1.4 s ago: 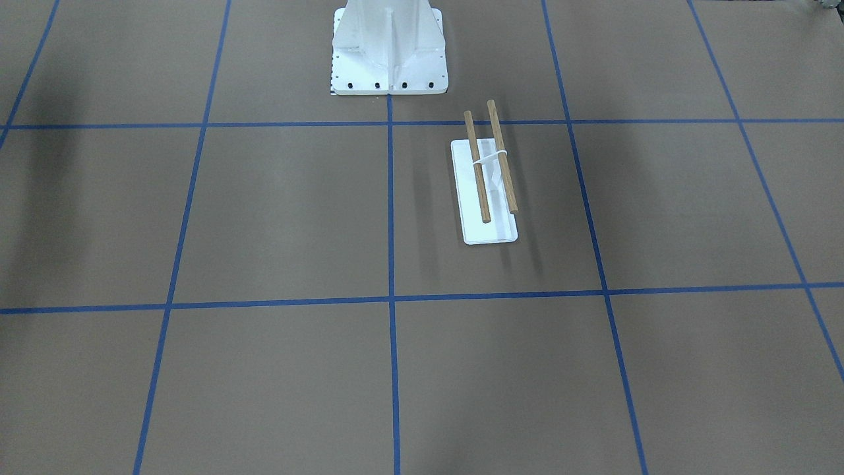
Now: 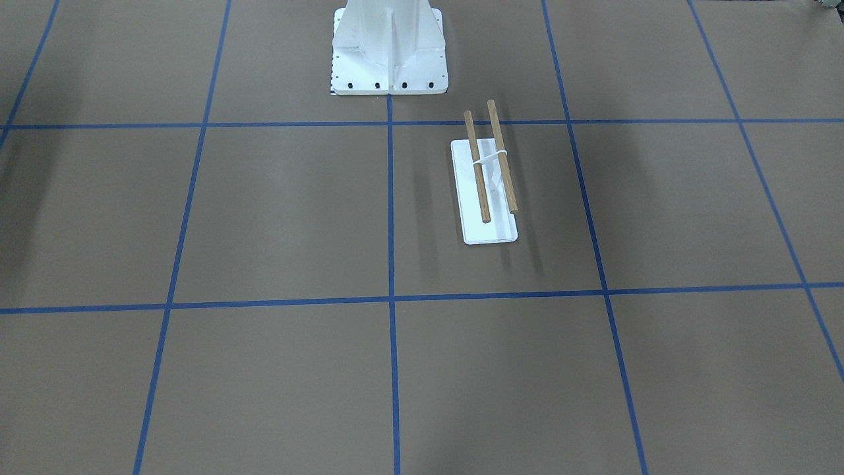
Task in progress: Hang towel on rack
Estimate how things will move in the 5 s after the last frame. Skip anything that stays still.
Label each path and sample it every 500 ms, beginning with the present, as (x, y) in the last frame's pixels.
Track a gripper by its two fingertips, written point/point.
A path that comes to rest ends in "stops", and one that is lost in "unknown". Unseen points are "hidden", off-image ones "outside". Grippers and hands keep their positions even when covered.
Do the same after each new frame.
blue towel: hidden hidden hidden hidden hidden hidden hidden (45, 296) (159, 249) (260, 213) (313, 215)
robot's left gripper: outside outside outside outside outside outside outside outside/(806, 186) (774, 228)/(730, 219) (645, 212)/(611, 214) (520, 180)/(502, 201)
robot's right gripper: outside outside outside outside outside outside outside outside (135, 204)/(134, 204) (261, 171)/(260, 171) (361, 181)/(360, 181)

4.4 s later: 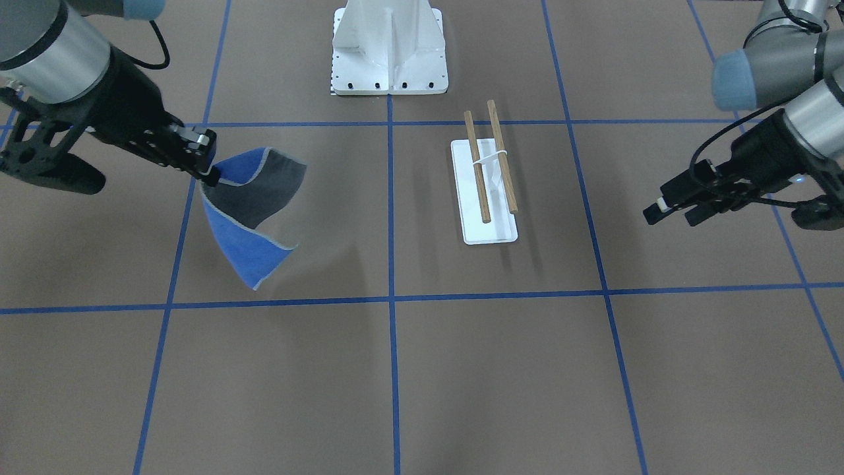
blue towel: (249, 212) (302, 215) (355, 217) (408, 219) (412, 214) (426, 212) (443, 205) (456, 185) (470, 164) (483, 154) (498, 157)
robot's left gripper: (672, 219)/(635, 218) (547, 183)/(524, 200) (475, 175)/(467, 205) (462, 169)/(458, 202) (450, 177)/(448, 190) (446, 177)/(446, 177) (449, 168)/(449, 168) (462, 146)/(461, 147) (484, 122)/(484, 122) (512, 120)/(512, 120) (534, 127)/(534, 127)
robot's right gripper: (238, 175)/(237, 175) (345, 180)/(345, 180) (393, 179)/(392, 179) (400, 177)/(399, 177) (400, 176)/(399, 175) (402, 178)/(393, 173) (386, 170)/(345, 151) (363, 168)/(320, 150) (272, 157)/(231, 145) (235, 163)/(192, 150) (226, 169)/(183, 157)

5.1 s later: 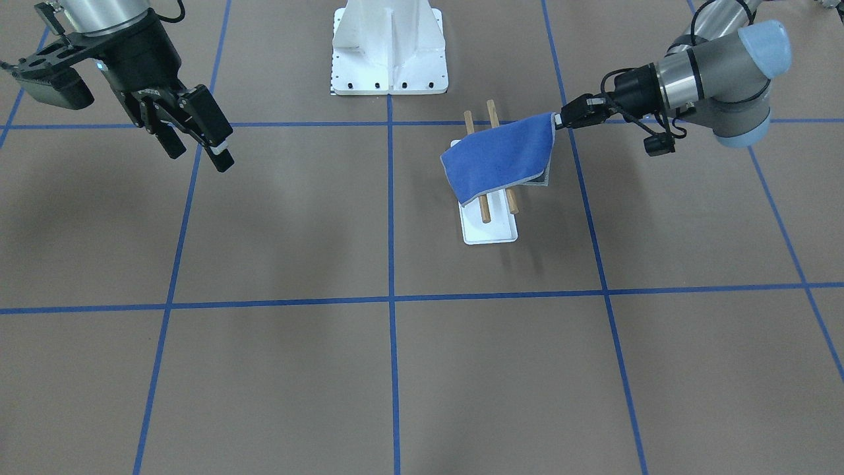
blue towel: (501, 157) (501, 160) (500, 163) (492, 165) (485, 166) stops
robot's left gripper: (538, 128)/(538, 128) (552, 132)/(552, 132) (568, 141)/(560, 140) (584, 147)/(572, 146) (628, 177)/(619, 169) (734, 226)/(717, 216) outside/(840, 245) outside outside outside outside
robot's right gripper: (226, 169)/(182, 157) (226, 170)/(182, 157) (226, 170)/(182, 157) (224, 170)/(181, 157) (200, 176)/(155, 163) (134, 193)/(83, 180) (12, 196)/outside outside outside outside outside

